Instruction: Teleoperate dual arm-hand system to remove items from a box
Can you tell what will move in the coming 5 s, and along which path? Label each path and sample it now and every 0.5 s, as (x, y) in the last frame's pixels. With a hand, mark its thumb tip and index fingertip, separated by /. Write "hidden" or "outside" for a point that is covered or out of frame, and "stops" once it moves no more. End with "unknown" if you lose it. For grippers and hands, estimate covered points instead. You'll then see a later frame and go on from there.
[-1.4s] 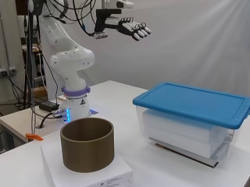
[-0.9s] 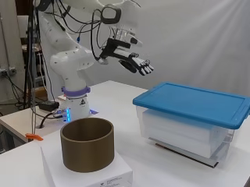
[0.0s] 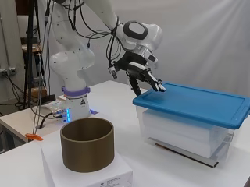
blue plastic lid: (196, 102) (197, 102) (197, 102) (197, 102) (197, 102) (197, 102) (197, 102) (197, 102) (203, 103) (207, 103) (207, 103)
clear plastic bin: (192, 126) (192, 126) (192, 126) (192, 126) (193, 125) (194, 125) (194, 125) (194, 125) (199, 125) (202, 125) (202, 125)
stack of white paper reams: (185, 129) (185, 128) (185, 128) (185, 128) (186, 127) (186, 126) (186, 126) (186, 126) (191, 126) (194, 126) (194, 126)
five-fingered robot hand: (140, 96)/(164, 90) (141, 94)/(166, 88) (142, 92)/(168, 86) (143, 90)/(169, 85) (145, 91)/(168, 91) (150, 82)/(173, 83) (152, 79)/(175, 78) (143, 93)/(165, 94) (155, 80)/(170, 78) (158, 80)/(175, 79) (153, 90)/(176, 92)

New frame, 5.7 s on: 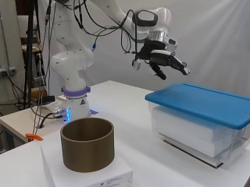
blue plastic lid: (207, 103) (207, 103) (207, 103) (207, 103) (209, 98) (217, 86) (232, 88) hidden hidden hidden hidden
red and white snack packet: hidden hidden hidden hidden hidden (184, 106) (184, 106) (184, 106) (184, 106) (180, 106) (173, 106)
five-fingered robot hand: (164, 79)/(189, 73) (157, 91)/(178, 92) (157, 89)/(178, 89) (156, 89)/(180, 89) (153, 84)/(178, 85) (162, 59)/(178, 59) (173, 60)/(205, 54) (170, 72)/(199, 73) (168, 78)/(189, 90) (162, 76)/(183, 88) (150, 68)/(164, 74)

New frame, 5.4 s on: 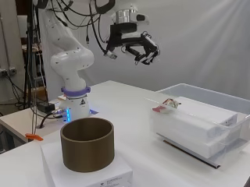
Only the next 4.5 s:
red and white snack packet: (167, 106) (167, 106) (167, 106) (166, 107) (134, 104) (95, 100) (55, 96) (82, 118) (75, 125) (97, 142)
five-fingered robot hand: (140, 61)/(149, 63) (154, 67)/(176, 68) (172, 90)/(201, 101) (167, 102)/(184, 108) (136, 100)/(147, 104) (99, 96)/(107, 98) (62, 92)/(67, 93) (88, 112)/(96, 111) (80, 116)/(91, 115) (135, 99)/(154, 97)

